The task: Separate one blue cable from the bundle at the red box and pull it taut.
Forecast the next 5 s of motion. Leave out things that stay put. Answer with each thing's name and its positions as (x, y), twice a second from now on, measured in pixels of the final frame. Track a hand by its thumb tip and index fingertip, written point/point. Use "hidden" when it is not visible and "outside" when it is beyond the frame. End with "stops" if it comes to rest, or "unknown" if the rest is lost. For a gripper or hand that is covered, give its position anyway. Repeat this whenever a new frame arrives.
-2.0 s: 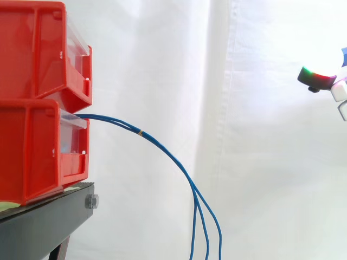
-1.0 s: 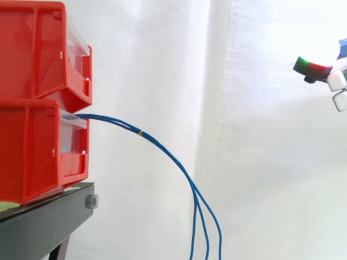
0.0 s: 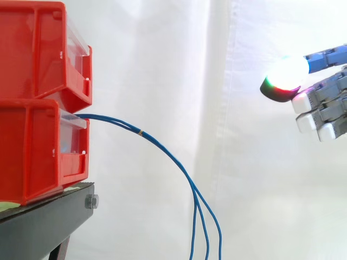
five-fingered robot hand: (344, 0)/(279, 71) (338, 14)/(272, 77) (326, 33)/(257, 91) (305, 54)/(238, 107) (279, 76)/(217, 126) (252, 98)/(195, 144) (234, 109)/(176, 155) (217, 117)/(157, 164) (209, 121)/(147, 170) (205, 126)/(141, 179) (198, 134)/(133, 192)

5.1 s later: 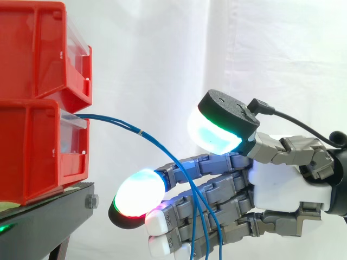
blue cable bundle: (178, 164) (178, 164) (178, 164) (178, 164) (178, 164) (178, 163) (183, 160) (183, 160) (178, 162) (184, 160) (189, 157)
five-fingered robot hand: (196, 135)/(132, 194) (202, 123)/(139, 178) (200, 110)/(140, 161) (191, 129)/(137, 177) (191, 130)/(140, 174) (192, 126)/(145, 165) (195, 122)/(151, 154) (189, 117)/(145, 151) (185, 122)/(139, 155) (182, 118)/(143, 150) (179, 113)/(147, 145)

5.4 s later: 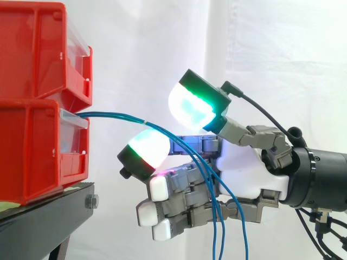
blue cable bundle: (194, 154) (196, 153) (197, 149) (198, 148) (197, 147) (200, 144) (202, 141) (202, 139) (212, 130) (213, 133) (213, 134)
five-fingered robot hand: (176, 110)/(150, 141) (174, 120)/(154, 139) (174, 122)/(157, 134) (175, 122)/(159, 132) (173, 121)/(158, 131) (171, 115)/(158, 127) (171, 113)/(159, 125) (171, 113)/(160, 124) (181, 108)/(170, 119) (186, 106)/(170, 122) (186, 109)/(170, 125)

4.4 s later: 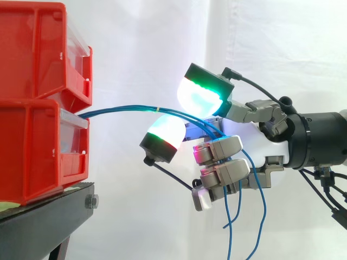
five-fingered robot hand: (185, 105)/(170, 121) (186, 109)/(170, 124) (185, 110)/(170, 125) (181, 105)/(170, 117) (180, 107)/(169, 117) (181, 103)/(169, 116) (185, 101)/(171, 115) stops

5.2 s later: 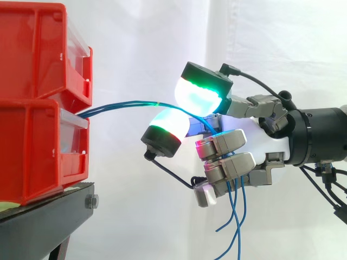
five-fingered robot hand: (184, 103)/(173, 115) (184, 104)/(173, 114) (185, 100)/(172, 115) (183, 99)/(170, 115) (178, 102)/(170, 114) (180, 95)/(170, 115) (184, 104)/(171, 115) (186, 104)/(172, 115) (188, 104)/(172, 115) (185, 102)/(172, 116) (184, 104)/(173, 116)

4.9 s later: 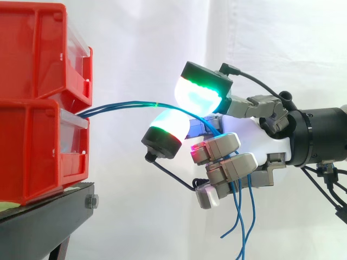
blue cable bundle: (213, 129) (212, 129) (212, 128) (213, 126) (216, 125) (215, 129) (212, 134) (211, 135) (211, 146) (210, 140) (208, 132)
five-fingered robot hand: (183, 103)/(173, 116) (188, 107)/(172, 116) (191, 107)/(172, 115) (191, 100)/(171, 111) (189, 95)/(172, 110) (187, 98)/(174, 115) (188, 108)/(176, 123) (185, 105)/(173, 122) (185, 120)/(176, 141) (179, 110)/(171, 132) (173, 96)/(164, 118)

